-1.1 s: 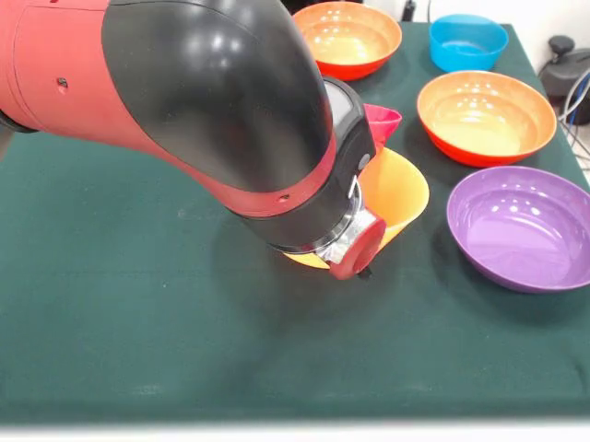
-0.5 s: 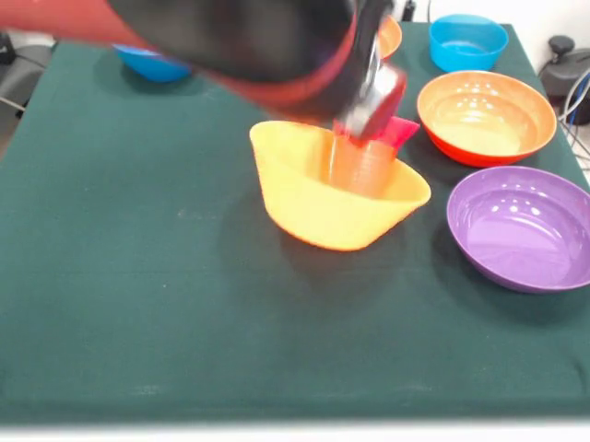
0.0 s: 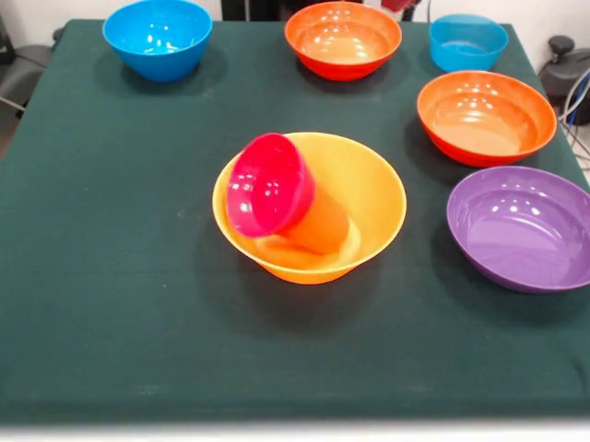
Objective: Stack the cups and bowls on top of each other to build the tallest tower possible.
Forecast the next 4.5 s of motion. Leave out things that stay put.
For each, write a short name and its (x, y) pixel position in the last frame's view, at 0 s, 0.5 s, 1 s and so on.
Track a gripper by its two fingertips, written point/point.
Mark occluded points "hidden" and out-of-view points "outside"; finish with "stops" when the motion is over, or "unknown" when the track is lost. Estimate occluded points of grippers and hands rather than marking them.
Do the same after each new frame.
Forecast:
small pink bowl: (270, 185) (265, 180) hidden (276, 206) (273, 206) (267, 203) (273, 214) (272, 212) (279, 216) (281, 216)
orange cup: (310, 216) (308, 215) (308, 211) (316, 212) (315, 213) (310, 212) (318, 211) (319, 209) (327, 205) (329, 203)
robot gripper: outside (265, 110)/(321, 155) (219, 236)/(277, 278) (286, 181)/(340, 219) (273, 213)/(323, 249) (268, 237)/(316, 273) (275, 243)/(322, 278) (277, 243)/(324, 278) (283, 246)/(316, 271) (290, 250)/(308, 264)

